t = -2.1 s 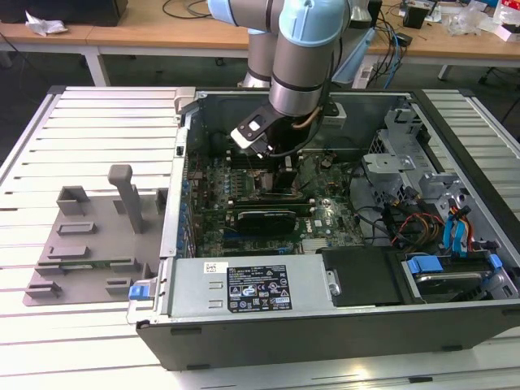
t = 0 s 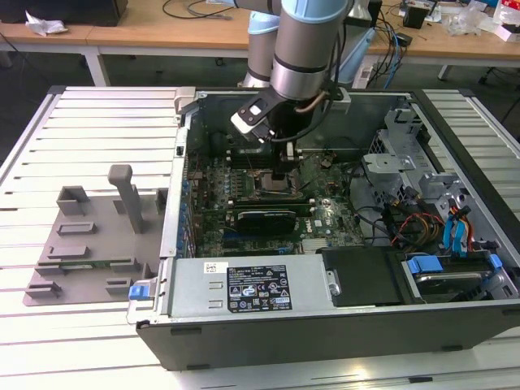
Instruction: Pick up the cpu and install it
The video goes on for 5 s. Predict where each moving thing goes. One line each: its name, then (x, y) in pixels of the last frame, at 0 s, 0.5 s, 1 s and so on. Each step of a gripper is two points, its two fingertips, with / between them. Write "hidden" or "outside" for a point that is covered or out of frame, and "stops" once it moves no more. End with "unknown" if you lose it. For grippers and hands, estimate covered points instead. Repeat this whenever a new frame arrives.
gripper: (277, 185)/(275, 172) (276, 176)/(276, 175) (276, 173)/(276, 172) (277, 168)/(277, 168) (277, 165)/(277, 165) (278, 162)/(278, 162) (279, 157)/(278, 157) (279, 152)/(279, 152) (280, 147)/(280, 147) stops

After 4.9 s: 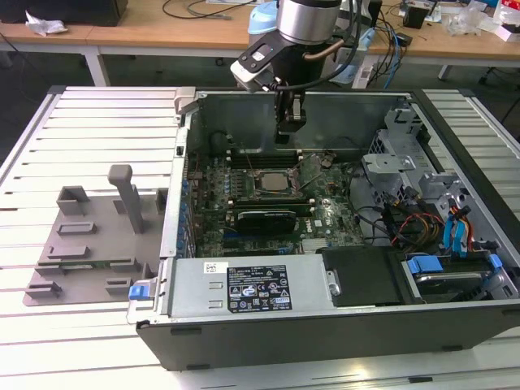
gripper: (280, 147)/(280, 147) (283, 147)/(283, 147) (289, 147)/(289, 147) (300, 147)/(300, 147) (312, 148)/(312, 148) (318, 149)/(318, 149) (323, 149)/(323, 149) (326, 154)/(326, 154) (328, 160)/(328, 160) (326, 168)/(326, 168) (322, 169)/(322, 169)

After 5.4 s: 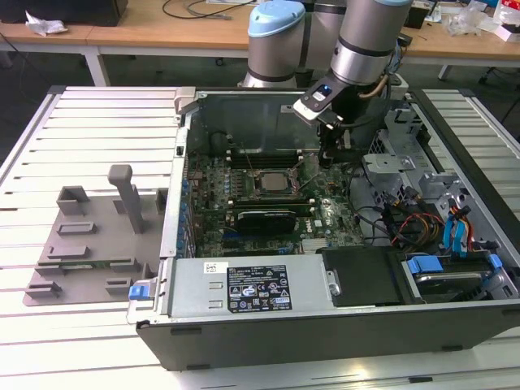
metal CPU socket cover plate: (308, 171) (303, 169) (297, 169) (290, 170) (279, 178) (274, 181) stops
gripper: (321, 169)/(320, 169) (311, 169)/(311, 169) (303, 169)/(303, 169) (300, 169)/(300, 169) (295, 170)/(295, 169) (288, 170)/(288, 170) (283, 170)/(283, 170) (277, 171)/(277, 170) (274, 171)/(274, 171) (271, 172)/(271, 172) (267, 179)/(267, 178)

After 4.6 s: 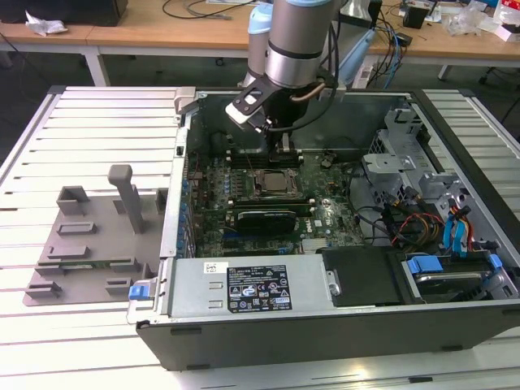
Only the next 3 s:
gripper: (270, 173)/(270, 172) (266, 180)/(266, 180) (263, 185)/(263, 184) (268, 184)/(268, 184) (272, 180)/(272, 180) (273, 172)/(273, 172) (273, 170)/(273, 170)

